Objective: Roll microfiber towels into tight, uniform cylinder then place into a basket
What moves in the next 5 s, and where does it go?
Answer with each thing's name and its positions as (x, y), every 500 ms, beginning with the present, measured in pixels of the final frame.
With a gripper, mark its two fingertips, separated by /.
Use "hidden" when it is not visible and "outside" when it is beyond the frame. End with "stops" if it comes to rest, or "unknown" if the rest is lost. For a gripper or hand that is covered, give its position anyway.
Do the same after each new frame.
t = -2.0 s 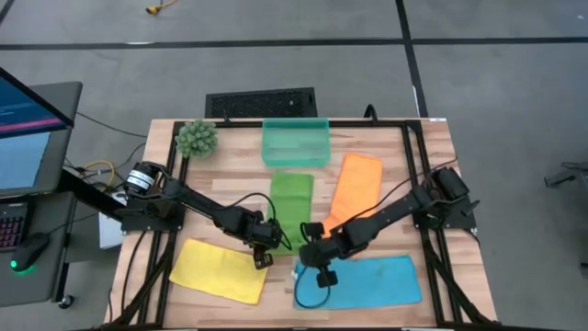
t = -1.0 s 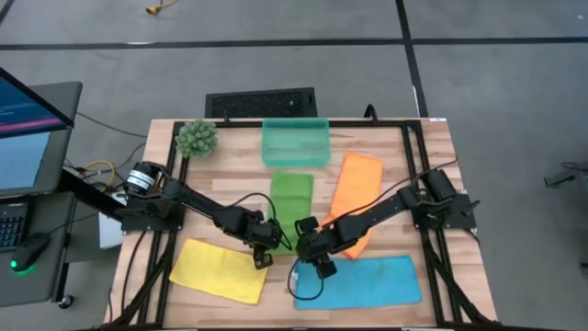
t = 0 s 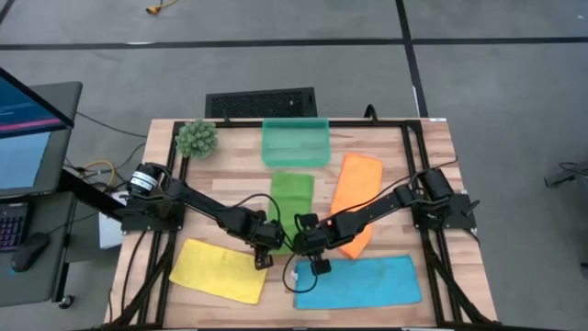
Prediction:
robot's left gripper: (269, 247)/(269, 247) (267, 242)/(267, 242) (265, 248)/(265, 248) (268, 235)/(267, 241) (268, 228)/(267, 237) (269, 252)/(267, 260) (274, 247)/(272, 255) (273, 247)/(270, 255) (271, 245)/(270, 250) (268, 256)/(268, 256) (265, 258)/(264, 258)
robot's right gripper: (304, 250)/(304, 249) (304, 252)/(304, 252) (304, 253)/(304, 252) (305, 254)/(305, 253) (306, 255)/(306, 254) (305, 253)/(305, 253) (305, 253)/(305, 253) (305, 253)/(305, 253) (305, 253)/(305, 253) (305, 256)/(305, 256) (302, 262)/(302, 262)

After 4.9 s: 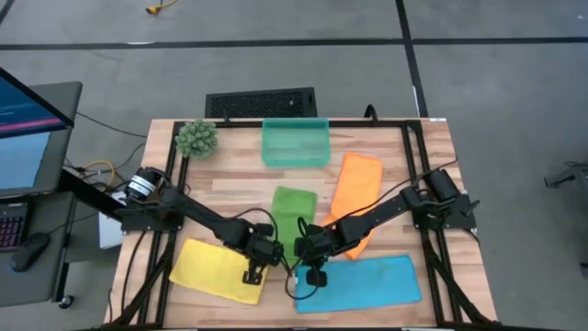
robot's left gripper: (264, 261)/(264, 261) (267, 247)/(267, 247) (268, 235)/(268, 235) (264, 244)/(264, 244) (265, 237)/(265, 237) (263, 247)/(263, 247) stops
robot's right gripper: (304, 265)/(304, 264) (303, 253)/(303, 253) (303, 242)/(303, 242) (301, 250)/(301, 250) (303, 244)/(303, 244) (301, 255)/(301, 255) (299, 258)/(300, 258) (299, 256)/(299, 256) (299, 258)/(300, 257) (298, 258)/(301, 252) (301, 252)/(304, 246)

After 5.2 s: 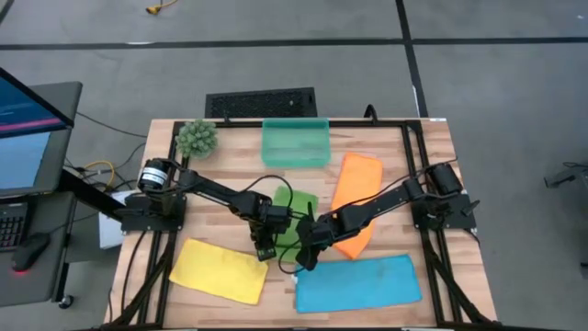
robot's left gripper: (265, 251)/(265, 251) (266, 249)/(266, 251) (265, 249)/(266, 252) (268, 248)/(268, 251) (270, 245)/(271, 250) (270, 238)/(271, 247) (268, 247)/(263, 256) stops
robot's right gripper: (303, 252)/(306, 246) (300, 249)/(303, 244) (291, 259)/(294, 253) (297, 257)/(298, 254) (298, 256)/(298, 255) stops

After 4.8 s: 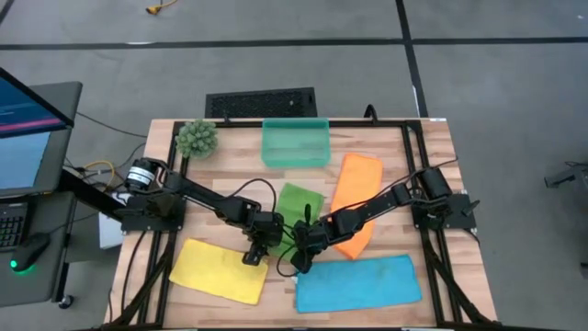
robot's right gripper: (298, 254)/(299, 253) (300, 252)/(301, 251) (301, 254)/(302, 253) (299, 252)/(299, 250) (294, 250)/(298, 242) (297, 264)/(299, 254) (298, 263)/(299, 253) (296, 262)/(297, 253) (298, 256)/(300, 247) stops

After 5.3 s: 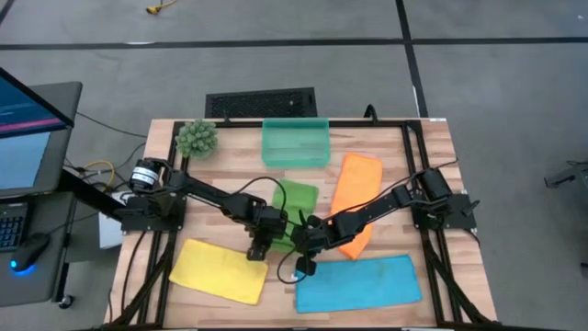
robot's left gripper: (268, 243)/(266, 248) (261, 239)/(260, 245) (259, 239)/(257, 249) (258, 245)/(254, 256) (267, 243)/(264, 253) (272, 240)/(270, 249) (267, 254)/(267, 254) (266, 254)/(266, 254) (265, 238)/(265, 238) (266, 232)/(266, 233) (266, 225)/(266, 225)
robot's right gripper: (299, 249)/(300, 248) (300, 250)/(300, 249) (300, 250)/(300, 249) (300, 250)/(300, 250) (300, 251)/(300, 250) (300, 251)/(300, 250) (300, 259)/(300, 259) (298, 264)/(298, 264) (294, 254)/(294, 254) (293, 249)/(293, 249) (295, 234)/(295, 233)

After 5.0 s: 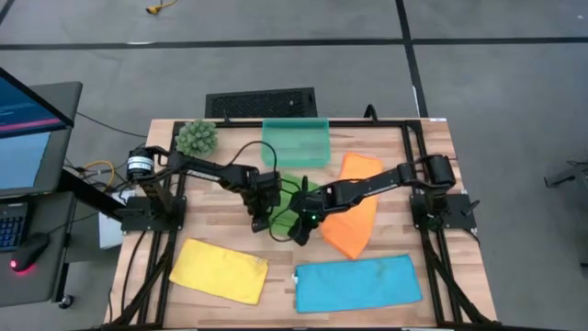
green microfiber towel: (293, 207) (291, 201) (290, 194) (291, 192) stops
robot's left gripper: (266, 225)/(266, 225) (266, 221)/(266, 221) (266, 216)/(266, 216) (267, 205)/(267, 206) stops
robot's right gripper: (295, 234)/(295, 233) (295, 227)/(296, 227) (295, 219)/(295, 219) (297, 211)/(298, 211) (298, 212)/(298, 211) (297, 213)/(300, 211) (302, 204)/(306, 201) (295, 207)/(297, 202) (292, 215)/(293, 210) (295, 221)/(294, 208) (295, 215)/(295, 202)

